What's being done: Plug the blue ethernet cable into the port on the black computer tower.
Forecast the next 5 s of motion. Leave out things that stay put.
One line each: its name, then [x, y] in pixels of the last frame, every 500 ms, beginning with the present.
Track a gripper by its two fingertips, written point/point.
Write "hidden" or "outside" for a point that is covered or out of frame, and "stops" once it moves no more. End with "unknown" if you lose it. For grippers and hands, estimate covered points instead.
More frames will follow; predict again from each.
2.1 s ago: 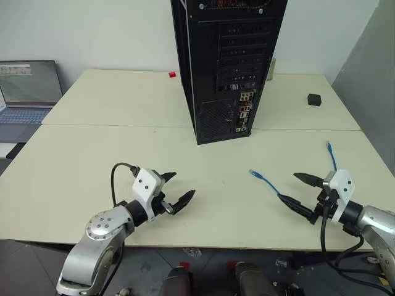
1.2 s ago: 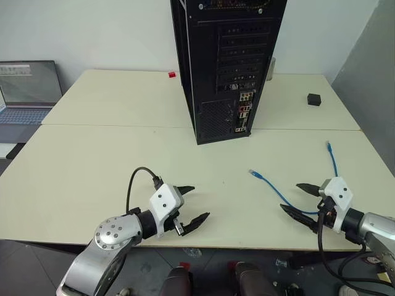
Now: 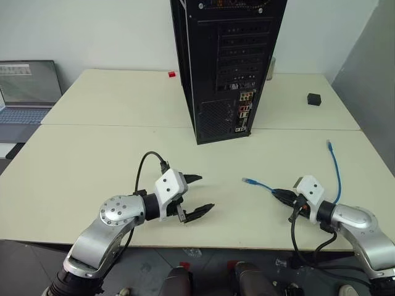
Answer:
blue ethernet cable: [301, 191] [278, 188] [274, 189] [273, 189] [272, 189] [272, 190] [271, 190] [269, 188] [270, 188] [278, 186] [284, 168]
left gripper: [202, 178]/[215, 204] [201, 176]/[209, 203] [205, 181]/[211, 200] [210, 187]/[213, 196] [212, 186]/[212, 194] [215, 183]/[211, 193] [214, 179]/[210, 189] [211, 175]/[208, 186] [212, 177]/[209, 187] [199, 162]/[207, 180] [196, 138]/[213, 151]
right gripper: [273, 189]/[272, 192] [245, 187]/[244, 191] [242, 189]/[242, 193] [240, 190]/[240, 194] [236, 185]/[235, 195] [230, 176]/[227, 196] [222, 175]/[218, 195] [216, 179]/[213, 191] [216, 182]/[214, 188] [230, 172]/[228, 176] [249, 128]/[248, 132]

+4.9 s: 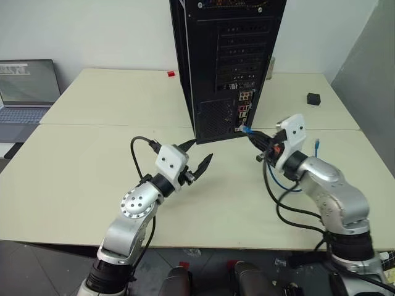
blue ethernet cable: [283, 170] [285, 162] [285, 159] [285, 157] [284, 157] [283, 157] [284, 157] [283, 156] [282, 156] [280, 155] [279, 154]
left gripper: [196, 139]/[213, 154] [196, 133]/[212, 142] [197, 130]/[213, 139] [196, 129]/[212, 139] [195, 129]/[211, 138] stops
right gripper: [249, 131]/[248, 134] [250, 120]/[248, 124] [248, 114]/[246, 117] [247, 112]/[245, 115] [246, 112]/[244, 116] [245, 111]/[243, 115] [246, 110]/[244, 114] [245, 110]/[243, 114] [244, 110]/[242, 114] stops

